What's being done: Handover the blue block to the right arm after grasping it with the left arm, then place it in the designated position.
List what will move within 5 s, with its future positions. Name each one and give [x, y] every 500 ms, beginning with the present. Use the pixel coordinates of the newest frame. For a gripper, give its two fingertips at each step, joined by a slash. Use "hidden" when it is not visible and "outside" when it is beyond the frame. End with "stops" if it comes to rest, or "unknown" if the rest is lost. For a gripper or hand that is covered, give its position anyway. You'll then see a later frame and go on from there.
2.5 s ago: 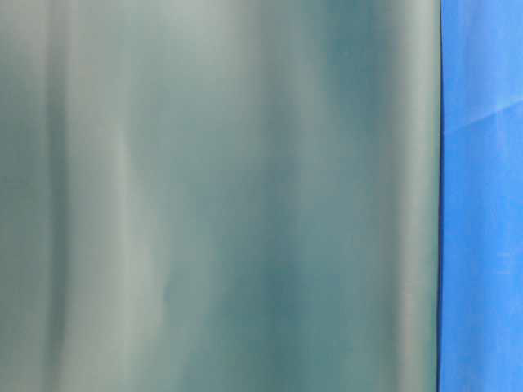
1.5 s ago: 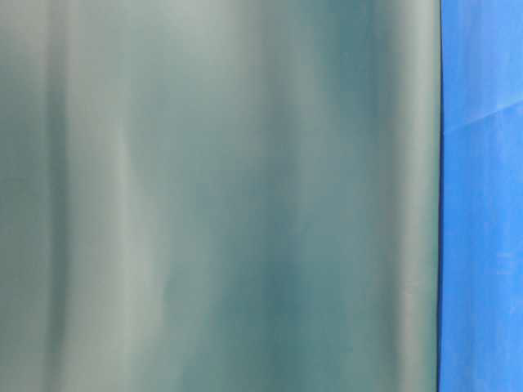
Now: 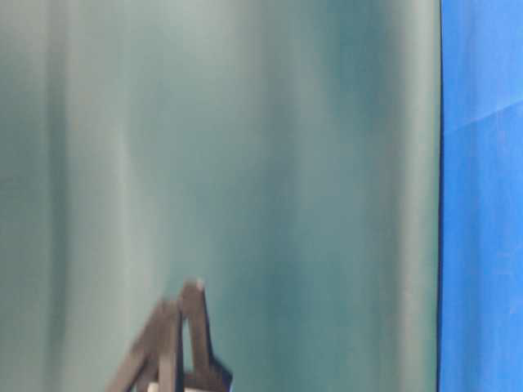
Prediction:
robot's left gripper: [173, 287]/[139, 315] [199, 149]/[170, 143] [236, 80]/[216, 52] [342, 107]/[348, 80] [392, 153]/[417, 131] [390, 152]/[413, 127] [393, 153]/[416, 127] [389, 148]/[412, 122] [446, 156]/[487, 133] outside outside

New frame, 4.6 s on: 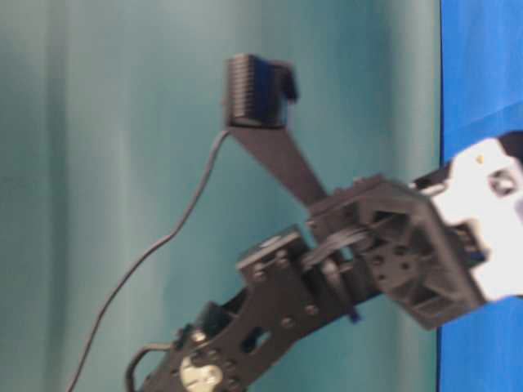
blue block: hidden hidden hidden hidden hidden [307, 182] [292, 184] [290, 185] [290, 185] [278, 182] [211, 228]
robot's left gripper: outside outside outside outside [407, 140]/[423, 129] [306, 167]/[303, 159] [298, 168]/[293, 160] [297, 168]/[292, 160] [298, 168]/[293, 160] [287, 166]/[280, 158] [207, 207]/[186, 209]
robot's right gripper: outside outside outside outside/[231, 0] outside outside/[228, 1] outside/[228, 1] outside/[228, 1] outside/[227, 1] outside/[228, 1] outside/[218, 3]

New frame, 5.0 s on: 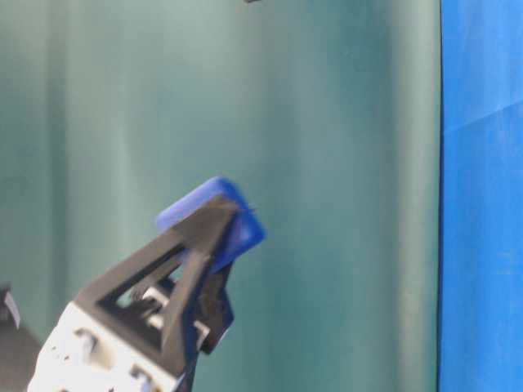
blue block: [211, 228] [198, 242] [186, 256] [176, 268] [179, 266] stops
robot's left gripper: [209, 205]/[188, 207] [173, 244]/[152, 255] [172, 243]/[151, 254] [173, 243]/[153, 253] [176, 242]/[156, 252] stops
robot's right gripper: outside/[218, 3] outside/[208, 5] outside/[199, 7] outside/[149, 10] outside outside outside outside outside [193, 24]/[77, 50] [174, 153]/[60, 175]

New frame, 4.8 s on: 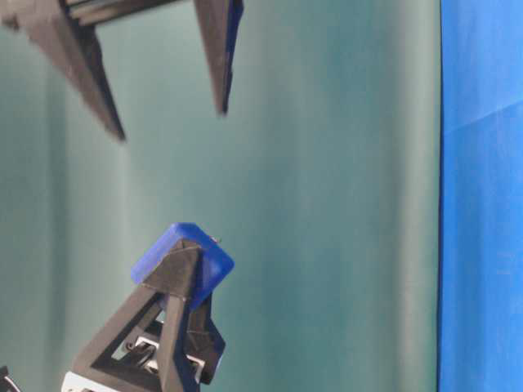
blue block: [182, 266] [181, 267] [176, 266] [171, 265] [168, 264] [173, 263] [162, 201] [133, 92] [139, 72] [114, 64] [130, 60]
robot's left gripper: [179, 243]/[160, 251] [179, 243]/[159, 251] [174, 245]/[153, 253] [175, 245]/[154, 253] [175, 245]/[154, 253] [166, 239]/[123, 253] stops
robot's right gripper: [178, 99]/[63, 123] [171, 226]/[58, 245] [168, 275]/[56, 291] [154, 276]/[100, 286] [159, 275]/[106, 286] [167, 272]/[114, 284] [158, 225]/[107, 237] [134, 106]/[85, 119] [143, 89]/[95, 104] [108, 75]/[88, 92] [126, 72]/[135, 84]

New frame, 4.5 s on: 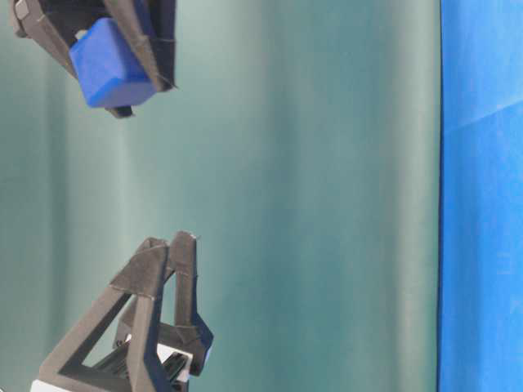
blue block: [114, 64] [130, 60] [146, 57] [160, 54] [163, 53] [175, 45] [199, 28] [222, 11] [263, 22] [308, 40] hidden
robot's right gripper: [108, 75]/[88, 92] [126, 72]/[135, 84] [134, 70]/[145, 80] [139, 70]/[149, 79] [140, 69]/[150, 79] [144, 68]/[154, 78] [192, 44]/[197, 54] [220, 19]/[222, 32] [220, 19]/[222, 32] [284, 56]/[281, 70] [432, 128]/[421, 137]

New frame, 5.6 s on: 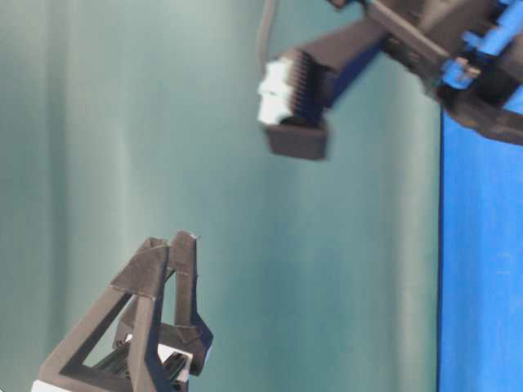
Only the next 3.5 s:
robot's right gripper: outside outside outside outside [479, 189]/[452, 184] [226, 99]/[249, 111] [160, 42]/[198, 65] [122, 16]/[168, 48]

